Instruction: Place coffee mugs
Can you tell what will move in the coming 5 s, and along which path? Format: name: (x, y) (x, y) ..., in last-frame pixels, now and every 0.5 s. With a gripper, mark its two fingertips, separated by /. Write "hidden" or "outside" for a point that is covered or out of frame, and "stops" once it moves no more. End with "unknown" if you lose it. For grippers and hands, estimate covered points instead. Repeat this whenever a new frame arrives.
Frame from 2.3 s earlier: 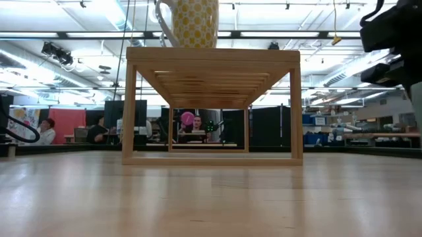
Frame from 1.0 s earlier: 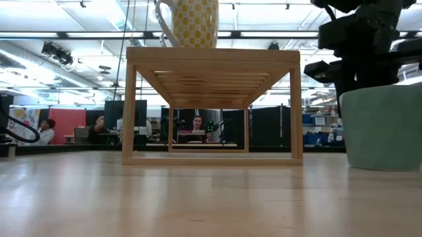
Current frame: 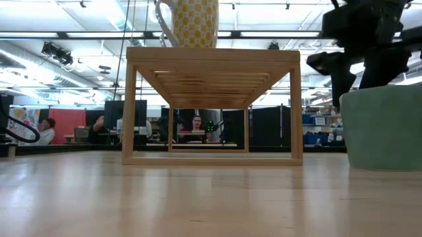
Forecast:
green faceted mug: (387, 128) (387, 128) (387, 128) (387, 128) (387, 128) (387, 128) (387, 128) (387, 127) (387, 127) (390, 113) (378, 84)
robot's right gripper: (350, 109)/(333, 108) (358, 67)/(343, 71) (419, 40)/(408, 56) outside outside outside outside outside outside outside (419, 81)/(417, 83)

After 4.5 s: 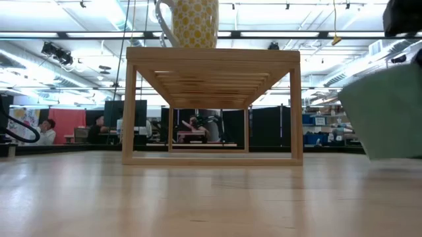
green faceted mug: (390, 113) (378, 84) (363, 55) (315, 25) (272, 3) (248, 23) (241, 39) (236, 48) stops
robot's right gripper: outside (419, 81)/(417, 83) (399, 53)/(398, 56) (358, 7)/(357, 10) outside (269, 24)/(269, 25) (258, 49)/(258, 50) (255, 55)/(255, 55) (254, 54)/(255, 56) stops

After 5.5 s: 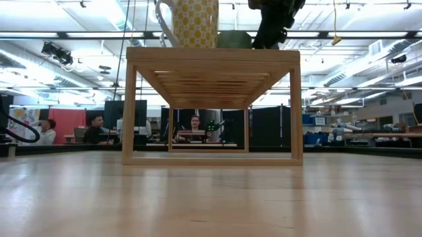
robot's right gripper: (255, 50)/(256, 54) (280, 23)/(280, 32) outside outside outside outside outside outside (421, 96)/(414, 95) (384, 87)/(378, 86) (379, 82)/(373, 80)

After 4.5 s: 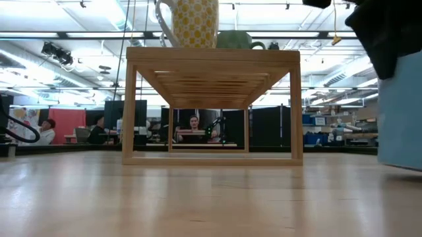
blue faceted mug: (421, 112) (419, 109) (413, 115) (409, 120) (409, 120) (409, 120) (409, 120) (409, 120) (409, 120) (409, 120) (421, 120)
robot's right gripper: (384, 87)/(378, 86) (379, 82)/(373, 80) (379, 80)/(368, 76) (347, 67)/(325, 56) (333, 30)/(313, 20) outside outside (398, 69)/(397, 76) (391, 79)/(390, 86) (402, 102)/(398, 108) (390, 107)/(390, 107)

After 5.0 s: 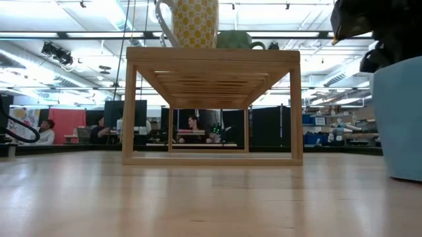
blue faceted mug: (421, 120) (407, 122) (394, 123) (386, 124) stops
robot's right gripper: (390, 107)/(390, 107) (357, 110)/(357, 110) (348, 110)/(346, 111) (351, 109)/(344, 112) (357, 65)/(350, 72) outside outside outside outside outside outside

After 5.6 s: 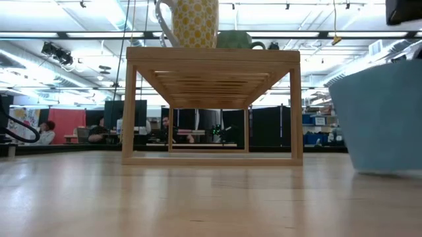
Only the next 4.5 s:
blue faceted mug: (388, 117) (364, 42) (303, 24) (282, 15) (263, 19) (250, 25) (247, 31) stops
robot's right gripper: outside outside (332, 14)/(332, 16) outside/(321, 1) (290, 5)/(290, 7) (277, 25)/(278, 26) (272, 32)/(273, 33) (269, 34)/(270, 35) stops

